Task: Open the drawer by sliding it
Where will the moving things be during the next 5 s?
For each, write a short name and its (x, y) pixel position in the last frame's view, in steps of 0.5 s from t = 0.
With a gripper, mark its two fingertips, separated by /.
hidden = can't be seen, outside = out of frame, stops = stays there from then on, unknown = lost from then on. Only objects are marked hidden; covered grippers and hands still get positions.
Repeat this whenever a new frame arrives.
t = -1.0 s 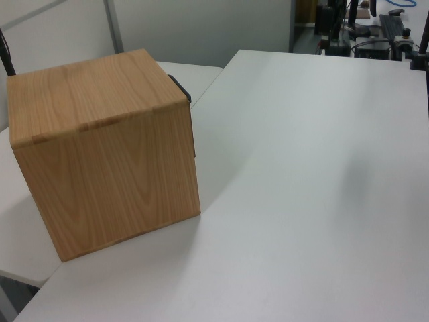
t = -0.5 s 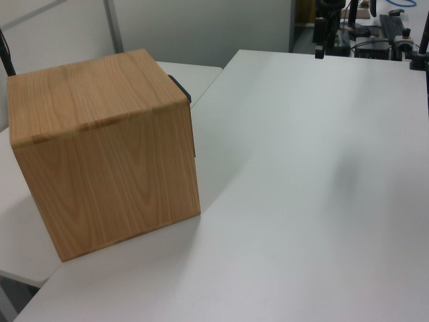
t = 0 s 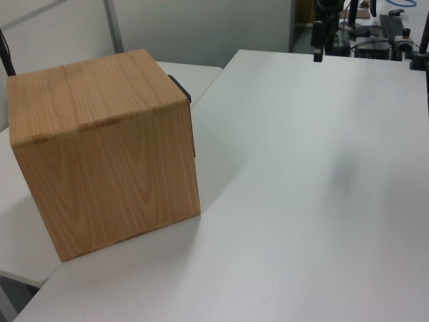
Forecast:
wooden drawer with black handle: (122, 114) (122, 114) (122, 114) (122, 114) (122, 114) (122, 114) (124, 113) (151, 107) (189, 98) (212, 93) (215, 93)
gripper: (328, 51)/(318, 62) (287, 72)/(272, 71) (232, 70)/(211, 55) (199, 88)/(176, 70) (184, 96)/(164, 80) (177, 94)/(165, 84) (179, 94)/(167, 84) (204, 88)/(191, 79) (243, 77)/(231, 70) (268, 71)/(257, 65) (307, 48)/(286, 37)

